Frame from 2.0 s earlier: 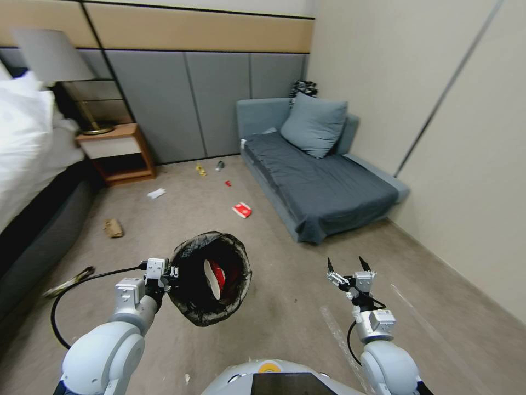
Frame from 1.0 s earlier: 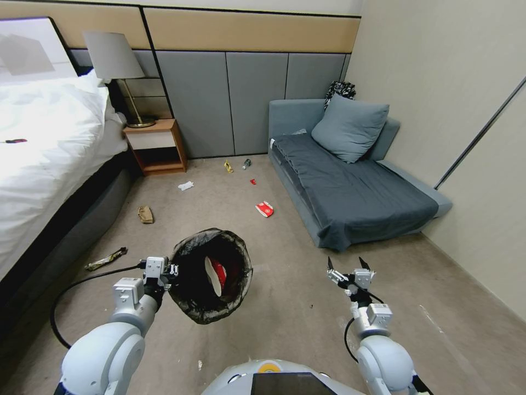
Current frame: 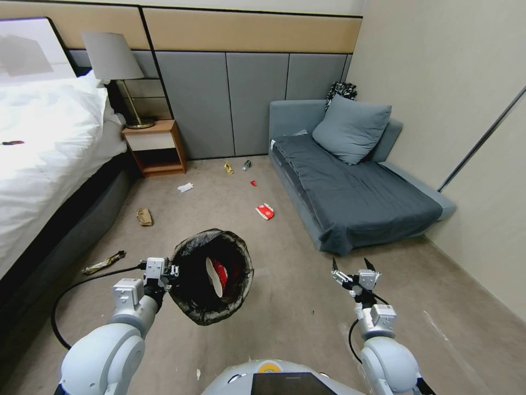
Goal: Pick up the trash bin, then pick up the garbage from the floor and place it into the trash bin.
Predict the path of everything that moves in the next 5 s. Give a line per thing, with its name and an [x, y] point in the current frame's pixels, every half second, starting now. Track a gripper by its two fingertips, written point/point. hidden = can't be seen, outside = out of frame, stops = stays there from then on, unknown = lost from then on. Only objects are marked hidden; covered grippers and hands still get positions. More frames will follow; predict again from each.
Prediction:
red and white paper package: [265, 211] [265, 220] [266, 228] [266, 240] [266, 253] [267, 268] [269, 281] stops
small red wrapper: [253, 184] [253, 189] [254, 194] [253, 201] [252, 209] [252, 218] [252, 225] stops
robot's right gripper: [363, 260]/[333, 259] [364, 260]/[333, 259] [364, 260]/[333, 260] [363, 260]/[333, 260] [362, 260]/[332, 260] [362, 260]/[332, 260] [362, 260]/[332, 259] [351, 246]/[323, 247] [332, 235]/[307, 241] [304, 232]/[284, 240] [289, 240]/[271, 248]

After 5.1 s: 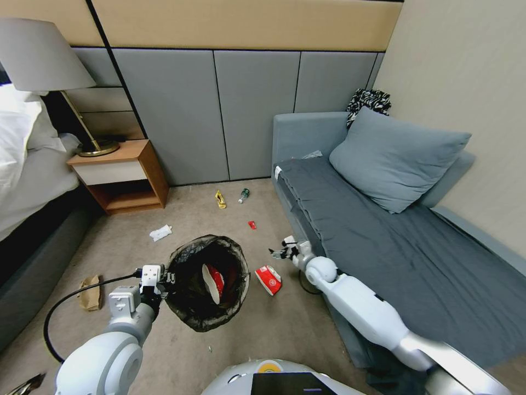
red and white paper package: [269, 281] [269, 281] [269, 281] [269, 281] [269, 281] [269, 280] [272, 275] [274, 254] [279, 229] [265, 213] [247, 221]
robot's right gripper: [287, 241]/[269, 250] [277, 254]/[260, 260] [276, 262]/[260, 268] [280, 267]/[264, 273] [279, 272]/[265, 277] [274, 272]/[268, 274] [273, 274]/[273, 274] [274, 255]/[274, 255] [284, 220]/[284, 220] [271, 200]/[271, 200] [227, 215]/[227, 216]

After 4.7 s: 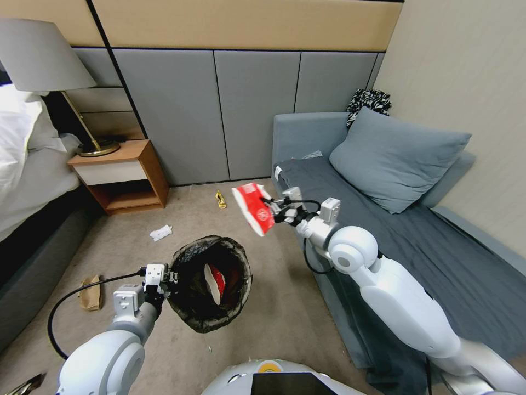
red and white paper package: [255, 208] [242, 229] [230, 250] [217, 271] [211, 280] [207, 283] [208, 280] [209, 279] stops
small red wrapper: hidden hidden hidden [252, 225] [252, 225] [252, 225] [252, 225] [252, 225] [253, 225] [260, 225] [273, 225]
robot's right gripper: [255, 200]/[255, 200] [214, 231]/[213, 231] [212, 253]/[212, 254] [222, 260]/[221, 260] [226, 259]/[215, 270] [235, 246]/[213, 266] [270, 222]/[246, 239] [331, 216]/[300, 226] [348, 249]/[314, 254] [353, 251]/[319, 254] [356, 253]/[321, 255]

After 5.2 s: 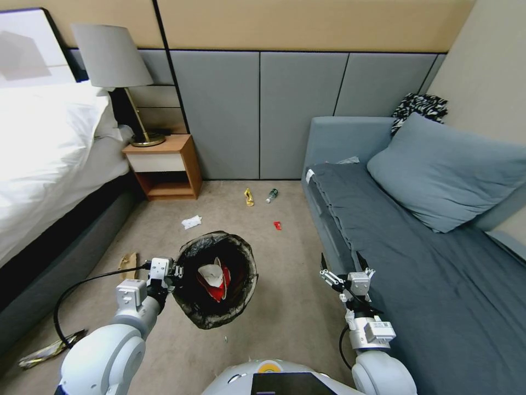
small red wrapper: [278, 225] [279, 225] [280, 227] [282, 237] [284, 248] [286, 261] [288, 271] [289, 279] [290, 287] stops

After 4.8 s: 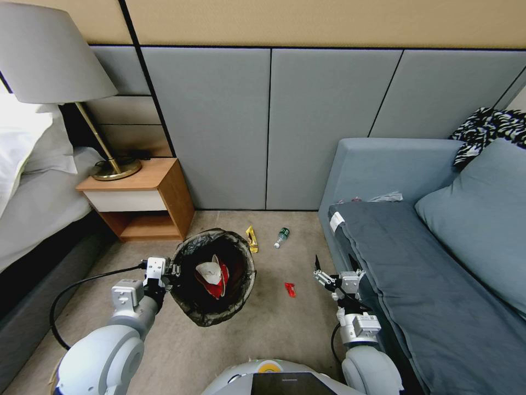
robot's right gripper: [347, 256]/[315, 257] [345, 258]/[314, 259] [337, 262]/[311, 263] [321, 270]/[298, 273] [310, 277]/[290, 283] [310, 283]/[290, 289] [304, 286]/[285, 292] [300, 284]/[282, 290] stops

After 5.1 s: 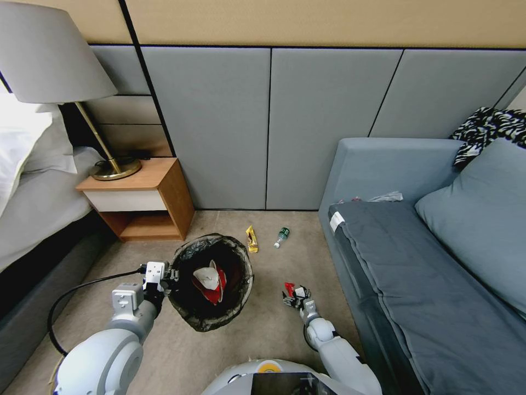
small red wrapper: [290, 290] [290, 290] [290, 290] [291, 289] [293, 284] [298, 260] [300, 235] [278, 220] [243, 232] [230, 250] [226, 255]
robot's right gripper: [300, 288]/[282, 293] [300, 287]/[283, 293] [297, 287]/[284, 292] [292, 289]/[289, 290] [292, 289]/[291, 290] [297, 267]/[297, 267] [300, 235]/[300, 235] [277, 218]/[277, 218] [236, 238]/[236, 238] [228, 255]/[228, 255] [227, 258]/[227, 258]

